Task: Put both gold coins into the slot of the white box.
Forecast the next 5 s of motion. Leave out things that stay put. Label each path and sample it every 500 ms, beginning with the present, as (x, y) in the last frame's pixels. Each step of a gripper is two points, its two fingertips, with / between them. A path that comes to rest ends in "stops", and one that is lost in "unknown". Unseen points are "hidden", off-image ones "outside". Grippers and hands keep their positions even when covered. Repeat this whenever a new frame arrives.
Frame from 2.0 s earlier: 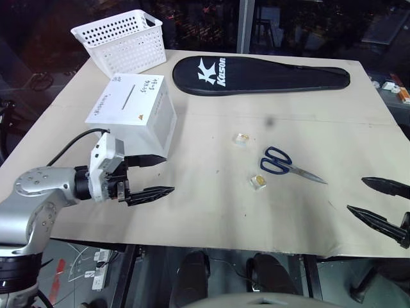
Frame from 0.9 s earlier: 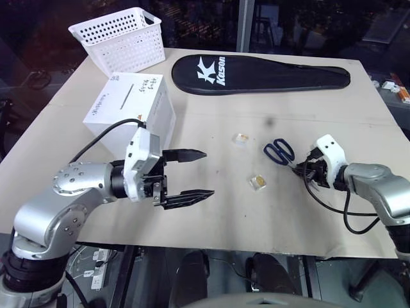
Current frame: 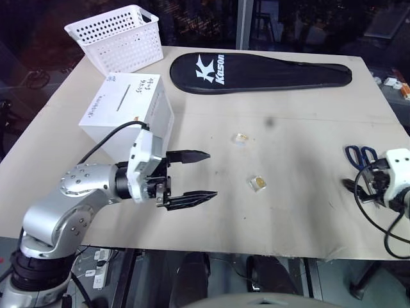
gold coin: (260, 181) (260, 181) (260, 181) (260, 181) (259, 180) (247, 167) (238, 158) (232, 154) (221, 144) (127, 64) (122, 87)
left gripper: (210, 156)/(218, 193) (204, 167)/(209, 205) (204, 168)/(208, 206) (201, 173)/(206, 210) (200, 172)/(205, 208) (219, 154)/(222, 173) (234, 154)/(235, 159) (229, 152)/(230, 156) (217, 144)/(218, 147) (126, 66)/(127, 70) (122, 86)/(122, 89)
right gripper: (365, 168)/(341, 180) (284, 172)/(272, 186) (268, 182)/(263, 188) (265, 181)/(261, 186) (262, 180)/(260, 183) (251, 164)/(249, 169) (242, 156)/(240, 161) (241, 151)/(239, 162) (243, 140)/(238, 165) (243, 102)/(236, 132) (243, 81)/(235, 115)

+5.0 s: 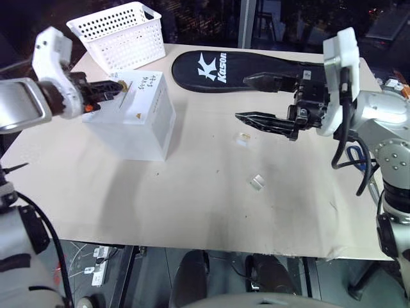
gold coin: (244, 137) (244, 137) (244, 137) hidden (244, 137) (244, 135) (229, 128) (220, 127) (218, 128) (197, 116) (125, 74)
left gripper: (122, 85)/(122, 89) (122, 93)/(122, 96) (129, 89)/(131, 92) (177, 132)/(190, 148) (179, 142)/(192, 162) (178, 140)/(193, 160) (197, 127)/(203, 134) (213, 126)/(217, 132) (215, 127)/(217, 131) (193, 114)/(194, 117) (122, 71)/(124, 74)
right gripper: (243, 81)/(234, 115) (247, 89)/(238, 122) (245, 85)/(234, 119) (248, 121)/(236, 133) (248, 133)/(245, 137) (248, 133)/(245, 137) (233, 127)/(231, 131) (225, 126)/(223, 131) (223, 126)/(222, 132) (218, 127)/(217, 133) (231, 101)/(229, 110)

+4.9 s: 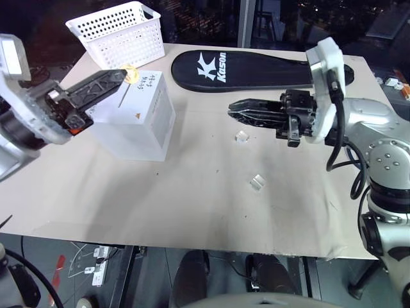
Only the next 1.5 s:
gold coin: (129, 74) (111, 74) (116, 89) hidden
left gripper: (126, 71)/(127, 74) (110, 71)/(110, 74) (116, 86)/(116, 90) (124, 91)/(125, 94)
right gripper: (229, 106)/(228, 112) (238, 81)/(232, 103) (241, 71)/(228, 112) (241, 71)/(227, 116)

